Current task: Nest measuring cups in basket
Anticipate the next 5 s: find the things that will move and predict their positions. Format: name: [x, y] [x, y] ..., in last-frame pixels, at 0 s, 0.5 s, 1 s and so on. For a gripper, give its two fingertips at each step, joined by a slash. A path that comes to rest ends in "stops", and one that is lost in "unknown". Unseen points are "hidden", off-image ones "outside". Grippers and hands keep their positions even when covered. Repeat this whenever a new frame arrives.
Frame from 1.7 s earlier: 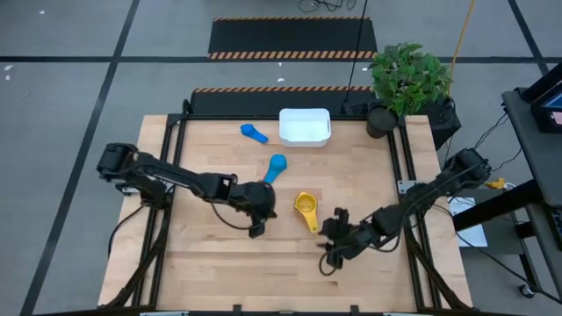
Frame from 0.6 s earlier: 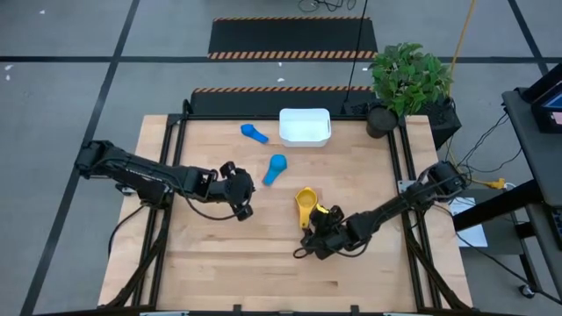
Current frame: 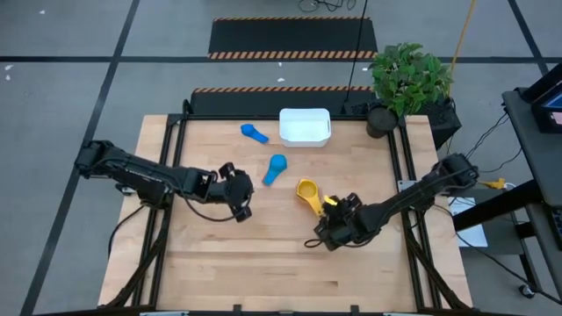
yellow measuring cup: [309, 194] [310, 193] [310, 193] [308, 193] [304, 193] [302, 192] [301, 191] [300, 191] [292, 195] [285, 211] [281, 231]
orange measuring cup: [308, 197] [309, 197] [309, 196] [308, 197] [303, 196] [301, 196] [301, 195] [299, 196] [292, 199] [285, 215] [284, 235]
robot's right gripper: [321, 214]/[331, 204] [319, 215]/[329, 206] [315, 212]/[324, 202] [313, 210]/[326, 198] [311, 210]/[322, 196] [313, 212]/[319, 195] [312, 207]/[319, 191] [313, 206]/[319, 191] [314, 201]/[316, 195] [298, 208]/[299, 202] [298, 215]/[299, 212]

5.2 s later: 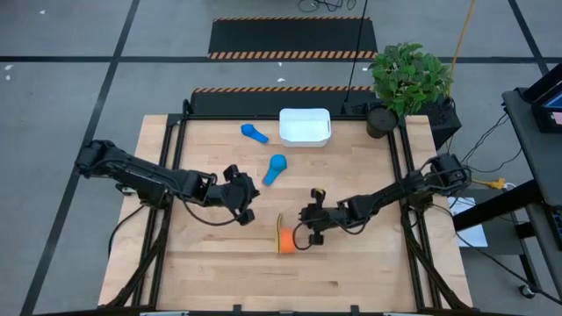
yellow measuring cup: [281, 234] [281, 235] [284, 235] [287, 235] [290, 235] [293, 234] [295, 234] [295, 232] [295, 229] [292, 219] [290, 209]
orange measuring cup: [285, 238] [285, 239] [288, 239] [291, 239] [293, 239] [295, 239] [297, 239] [297, 238] [297, 236] [294, 225] [291, 215]
robot's left gripper: [259, 192]/[259, 194] [264, 231]/[264, 233] [271, 236]/[271, 237] [289, 215]/[289, 217] [272, 220]/[273, 222] [296, 223]/[296, 225] [285, 211]/[285, 212] [280, 208]/[280, 210] [279, 209]/[279, 211] [258, 195]/[259, 196] [236, 184]/[237, 186]
robot's right gripper: [299, 217]/[299, 213] [301, 232]/[299, 223] [310, 232]/[307, 225] [310, 224]/[309, 217] [318, 226]/[317, 218] [317, 226]/[316, 218] [316, 228]/[314, 217] [311, 228]/[308, 215] [308, 219]/[308, 218] [309, 197]/[310, 195] [314, 194]/[315, 193]

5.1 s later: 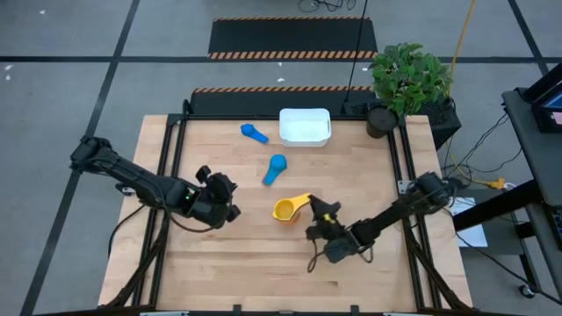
yellow measuring cup: [290, 207] [283, 208] [282, 211] [278, 213] [276, 223] [275, 233] stops
orange measuring cup: [291, 212] [283, 213] [283, 214] [279, 217] [278, 221] hidden hidden hidden hidden hidden hidden
light blue measuring cup: [276, 168] [276, 168] [276, 168] [276, 168] [276, 168] [276, 168] [276, 168] [276, 168] [277, 167] [282, 163] [288, 159]
robot's left gripper: [236, 184]/[237, 186] [246, 189]/[247, 191] [250, 194]/[251, 196] [250, 196]/[251, 198] [250, 196]/[250, 198] [250, 194]/[251, 196] [255, 182]/[259, 191] [266, 180]/[262, 189] [267, 176]/[264, 181] [274, 181]/[274, 181] [277, 180]/[277, 180]
robot's right gripper: [311, 196]/[311, 195] [302, 198]/[302, 197] [300, 200]/[300, 198] [295, 207]/[296, 202] [294, 225]/[293, 217] [300, 235]/[298, 226] [313, 223]/[312, 214] [318, 202]/[317, 193] [318, 191]/[318, 182] stops

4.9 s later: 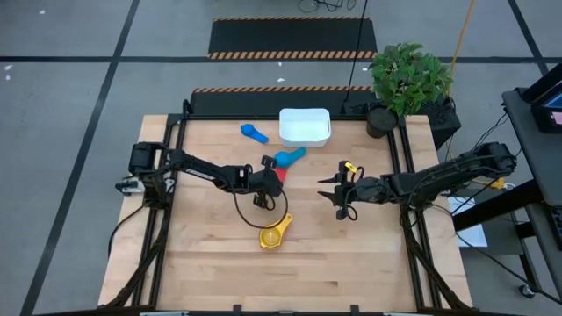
light blue measuring cup: [288, 158] [289, 164] [291, 177] [286, 177] [285, 177] [280, 172] stops
red measuring cup: [281, 170] [281, 176] [281, 189] [277, 189] [276, 188] [273, 182] stops
robot's left gripper: [277, 180]/[277, 180] [276, 186]/[276, 187] [275, 200]/[275, 200] [272, 200]/[272, 200] [271, 198]/[271, 200] [269, 191]/[268, 195] [266, 186]/[264, 199] [258, 182]/[257, 194] [251, 178]/[252, 189] [253, 177]/[255, 188] [259, 179]/[260, 190]
robot's right gripper: [318, 191]/[318, 182] [317, 180]/[320, 172] [312, 187]/[314, 179] [305, 169]/[306, 166] [298, 184]/[298, 184] [297, 172]/[298, 172] [303, 166]/[303, 165] [297, 171]/[298, 170] [301, 177]/[301, 176] [300, 171]/[300, 170] [297, 171]/[297, 171]

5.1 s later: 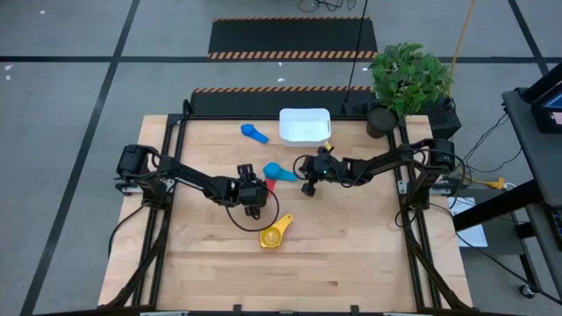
robot's right gripper: [298, 170]/[299, 169] [297, 176]/[297, 175] [298, 172]/[298, 172] [299, 173]/[299, 173] [296, 177]/[296, 176] [301, 171]/[301, 171] [294, 177]/[294, 177] [290, 181]/[290, 180] [293, 179]/[293, 179] [287, 189]/[288, 188] [283, 194]/[283, 194]

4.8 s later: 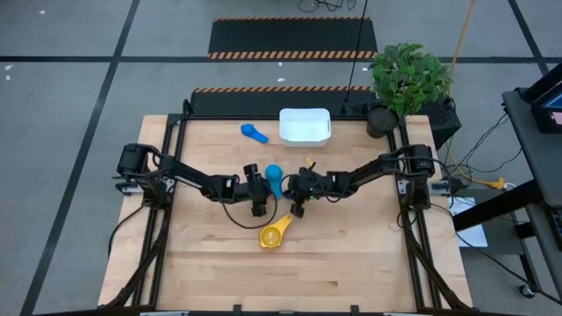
light blue measuring cup: [275, 178] [275, 178] [277, 178] [278, 177] [278, 176] [278, 174] [278, 171] [275, 170] [274, 171] [275, 191] [270, 210]
red measuring cup: hidden hidden hidden hidden hidden hidden hidden hidden hidden [274, 194] [269, 212]
robot's left gripper: [269, 181]/[271, 193] [265, 183]/[266, 194] [271, 184]/[272, 195] [268, 186]/[269, 197] [276, 189]/[276, 200] [279, 186]/[278, 197] [276, 188]/[276, 191] [276, 184]/[276, 184] [274, 178]/[274, 178] [265, 195]/[265, 196] [264, 215]/[264, 215]
robot's right gripper: [283, 195]/[283, 194] [284, 194]/[284, 194] [282, 194]/[282, 193] [282, 192]/[282, 192] [295, 175]/[295, 175] [308, 167]/[308, 167] [308, 167]/[309, 166] [304, 170]/[305, 169] [301, 174]/[301, 174] [307, 175]/[308, 174] [321, 172]/[321, 171]

